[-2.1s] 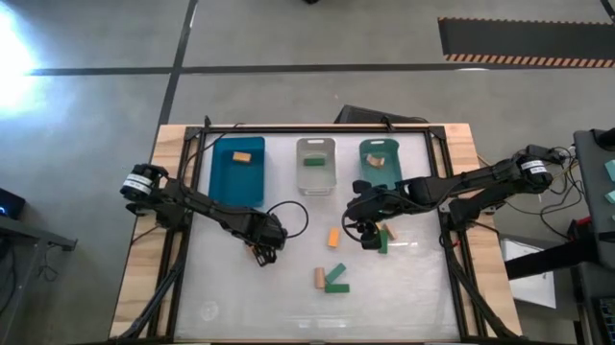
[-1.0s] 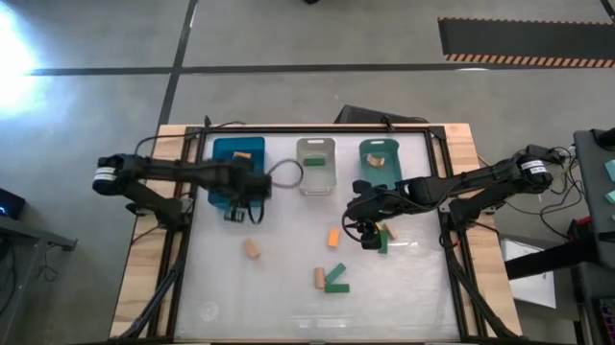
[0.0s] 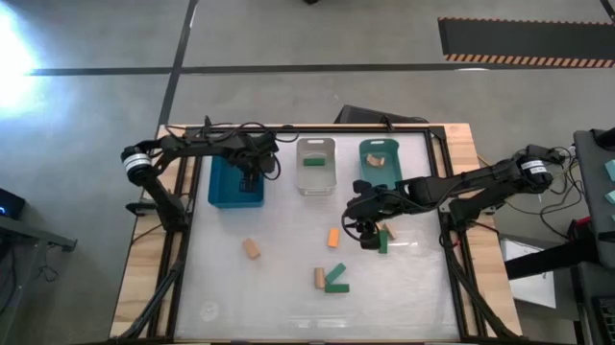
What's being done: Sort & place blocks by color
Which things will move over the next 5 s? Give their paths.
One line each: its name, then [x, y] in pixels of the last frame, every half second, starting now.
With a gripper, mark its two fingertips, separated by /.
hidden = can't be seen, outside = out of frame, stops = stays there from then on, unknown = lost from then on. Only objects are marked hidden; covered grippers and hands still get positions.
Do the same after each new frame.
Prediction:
green rectangular block: [382, 241] [382, 241] [382, 241] [382, 241] [382, 241] hidden hidden hidden hidden hidden [374, 227]
robot's left gripper: [256, 167]/[256, 174] [257, 164]/[256, 173] [256, 157]/[256, 169] [265, 166]/[270, 178] [282, 190]/[285, 202] stops
robot's right gripper: [344, 226]/[343, 218] [344, 226]/[343, 218] [352, 227]/[353, 220] [366, 218]/[370, 212] [373, 240]/[376, 235] [381, 253]/[389, 248] [379, 252]/[390, 247] [378, 253]/[389, 248] [382, 255]/[387, 253] [382, 257]/[387, 254] [381, 241]/[386, 238]

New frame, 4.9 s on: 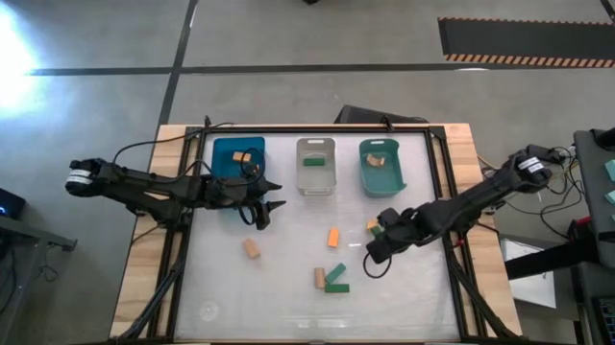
green rectangular block: [378, 235] [358, 197] [325, 160] [321, 164] [317, 168] [313, 172] stops
robot's left gripper: [283, 188]/[286, 201] [286, 180]/[289, 194] [275, 179]/[278, 193] [270, 177]/[273, 191] stops
robot's right gripper: [382, 248]/[386, 246] [364, 209]/[368, 205] [342, 176]/[344, 170] [327, 166]/[327, 161] [321, 170]/[320, 165] [321, 175]/[320, 170] [320, 176]/[320, 167] [322, 181]/[323, 173] [316, 217]/[316, 209] [322, 234]/[322, 227] [354, 223]/[358, 216]

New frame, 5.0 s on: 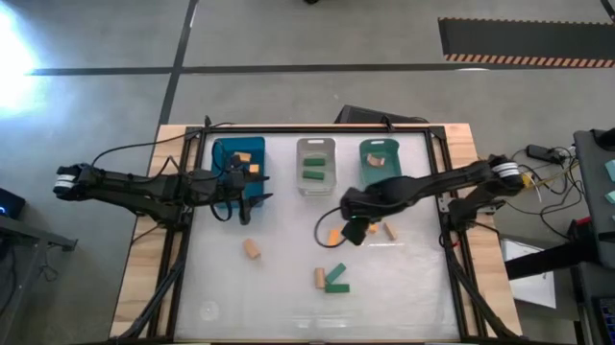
plain wooden block: [389, 231] hidden hidden hidden hidden hidden hidden hidden hidden hidden [387, 172]
robot's right gripper: [354, 223]/[358, 216] [387, 231]/[396, 226] [386, 235]/[395, 230] [390, 233]/[397, 229] [389, 231]/[391, 229] [390, 225]/[393, 223] [363, 196]/[365, 194] [369, 165]/[371, 163] [390, 160]/[393, 159] [387, 165]/[390, 164] [384, 165]/[392, 162]

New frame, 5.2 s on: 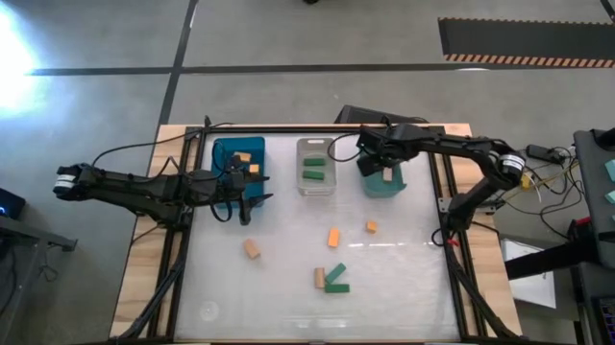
robot's left gripper: [270, 179]/[273, 193] [270, 179]/[273, 193] [290, 192]/[294, 205] [313, 213]/[319, 223] [329, 220]/[339, 228] [334, 226]/[344, 233] [330, 232]/[340, 240] [326, 232]/[335, 239] [326, 233]/[332, 237] [300, 201]/[305, 206] [246, 171]/[253, 174]
robot's right gripper: [377, 164]/[385, 161] [352, 188]/[356, 182] [355, 210]/[356, 206] [363, 200]/[363, 196] stops

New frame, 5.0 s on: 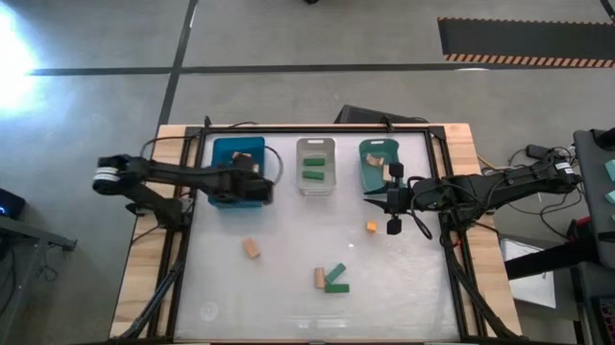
robot's left gripper: [246, 171]/[253, 174] [228, 173]/[234, 174] [226, 172]/[233, 173] [225, 170]/[236, 172] [256, 182]/[267, 187] [274, 234]/[281, 243] [271, 256]/[282, 260] [261, 255]/[262, 267] [255, 250]/[249, 260] [258, 243]/[251, 252] [258, 246]/[251, 255]

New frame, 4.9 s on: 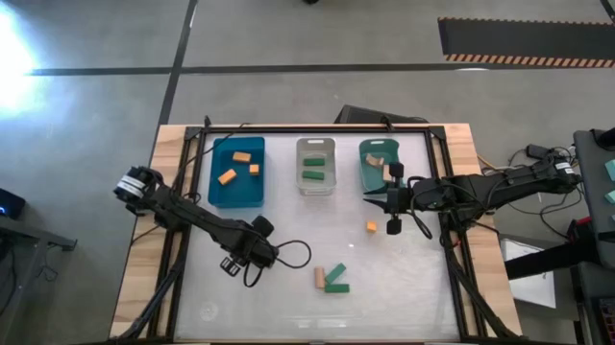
plain wooden cylinder: hidden hidden hidden hidden hidden hidden [325, 216] [326, 215] [328, 217] [329, 218] [339, 202]
robot's left gripper: [258, 246]/[251, 255] [258, 243]/[252, 254] [260, 240]/[252, 255] [259, 242]/[252, 258] [255, 244]/[250, 256] [279, 225]/[279, 233] [322, 215]/[325, 223] [325, 209]/[328, 218] [328, 212]/[331, 221] [329, 212]/[331, 222] [320, 205]/[325, 224]
robot's right gripper: [364, 199]/[364, 195] [364, 199]/[364, 195] [364, 199]/[364, 195] [364, 199]/[364, 195] [364, 199]/[364, 195] [364, 199]/[364, 195] [348, 215]/[348, 211] [338, 222]/[337, 210] [330, 234]/[325, 211] [327, 223]/[326, 213] [331, 211]/[331, 202]

